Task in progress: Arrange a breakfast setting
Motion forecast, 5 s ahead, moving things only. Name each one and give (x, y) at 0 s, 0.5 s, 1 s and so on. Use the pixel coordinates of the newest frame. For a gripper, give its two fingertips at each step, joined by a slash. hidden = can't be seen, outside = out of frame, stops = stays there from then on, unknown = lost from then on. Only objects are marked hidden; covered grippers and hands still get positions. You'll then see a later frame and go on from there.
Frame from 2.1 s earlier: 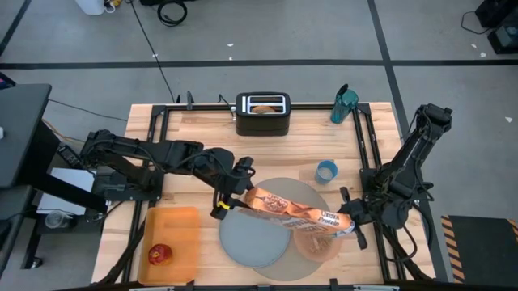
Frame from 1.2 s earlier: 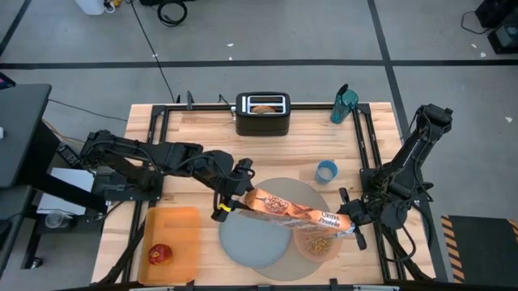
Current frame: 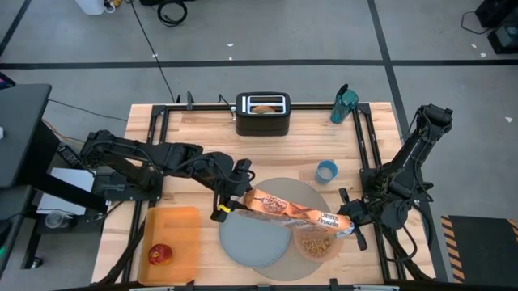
orange Cheerios cereal box: (294, 215) (294, 214) (293, 214) (293, 215) (293, 215) (293, 215) (292, 216) (290, 219) (281, 218) (269, 215) (260, 214)
robot's left gripper: (257, 199)/(252, 211) (257, 195)/(253, 207) (256, 198)/(251, 210) (256, 195)/(252, 208) (257, 196)/(252, 209) (257, 196)/(252, 208) (257, 198)/(252, 210) (253, 201)/(249, 213) (242, 202)/(238, 214) (242, 196)/(237, 214) (245, 195)/(240, 214)

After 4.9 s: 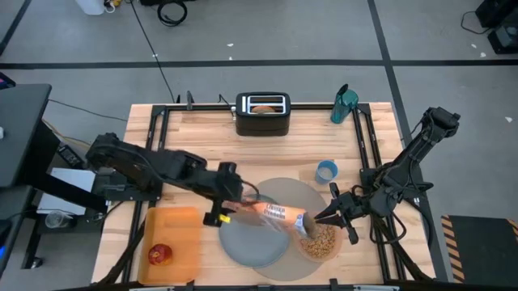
orange Cheerios cereal box: (260, 213) (260, 215) (259, 213) (262, 207) (268, 203) (264, 195) (244, 166) (215, 132) (197, 119) (178, 108) (166, 102)
robot's left gripper: (240, 194)/(235, 212) (258, 200)/(253, 219) (261, 201)/(258, 214) (260, 205)/(260, 205) (259, 201)/(259, 202) (251, 195)/(251, 196) (226, 166)/(226, 166) (201, 139)/(201, 139) (190, 128)/(191, 128) (173, 120)/(173, 120) (164, 114)/(165, 114)
robot's right gripper: (316, 222)/(315, 219) (314, 220)/(313, 217) (314, 220)/(313, 217) (319, 221)/(318, 217) (333, 212)/(332, 209) (332, 206)/(331, 203) (322, 202)/(322, 198) (318, 198)/(318, 195) (314, 197)/(314, 194) (310, 193)/(310, 190) (306, 192)/(305, 189)

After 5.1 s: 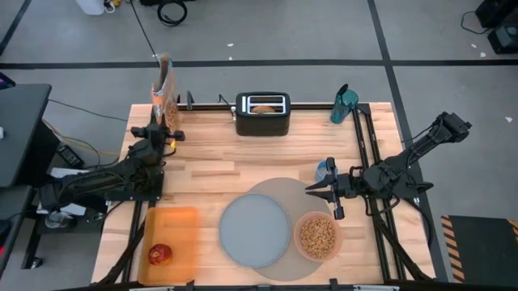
orange Cheerios cereal box: (165, 99) (166, 98) (165, 98) (165, 99) (164, 99) (164, 101) (164, 105) (165, 110) stops
robot's left gripper: (163, 113)/(163, 114) (164, 114)/(165, 114) (166, 114)/(166, 113) (168, 115)/(169, 115) (162, 114)/(163, 114) (164, 117)/(166, 117) (160, 110)/(173, 112) (156, 106)/(168, 110) (149, 98)/(160, 101) (149, 98)/(162, 102) (145, 90)/(163, 96)

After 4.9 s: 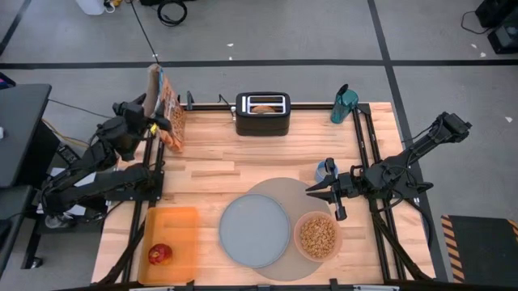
robot's left gripper: (147, 93)/(165, 99) (122, 74)/(143, 79) (182, 104)/(183, 123) (210, 126)/(210, 139) (220, 151)/(220, 162) (226, 167)/(226, 175) (219, 168)/(219, 176) stops
robot's right gripper: (306, 194)/(306, 191) (306, 195)/(306, 192) (307, 194)/(306, 191) (303, 176)/(303, 173) (279, 141)/(279, 138) (267, 119)/(267, 114) (258, 111)/(258, 106) stops

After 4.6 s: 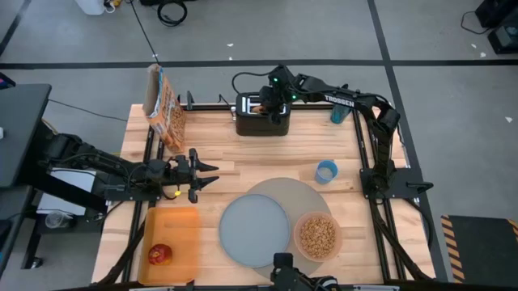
bagel half: (263, 112) (261, 121) (260, 130) (258, 140) (261, 184) (262, 217) (269, 231) stops
robot's left gripper: (219, 169)/(219, 177) (219, 169)/(219, 177) (219, 169)/(219, 177) (219, 169)/(219, 177) (219, 168)/(219, 177) (219, 170)/(220, 178) (219, 169)/(220, 178) (219, 169)/(220, 178) (213, 163)/(214, 172) (210, 167)/(212, 175) (194, 221)/(197, 227)
robot's right gripper: (260, 111)/(260, 107) (259, 106)/(259, 103) (257, 98)/(257, 94) (256, 135)/(255, 132) (259, 181)/(257, 178) (258, 212)/(257, 210) (264, 226)/(264, 223) (267, 224)/(267, 220) (271, 197)/(269, 191) (282, 167)/(281, 159) (292, 166)/(291, 157)

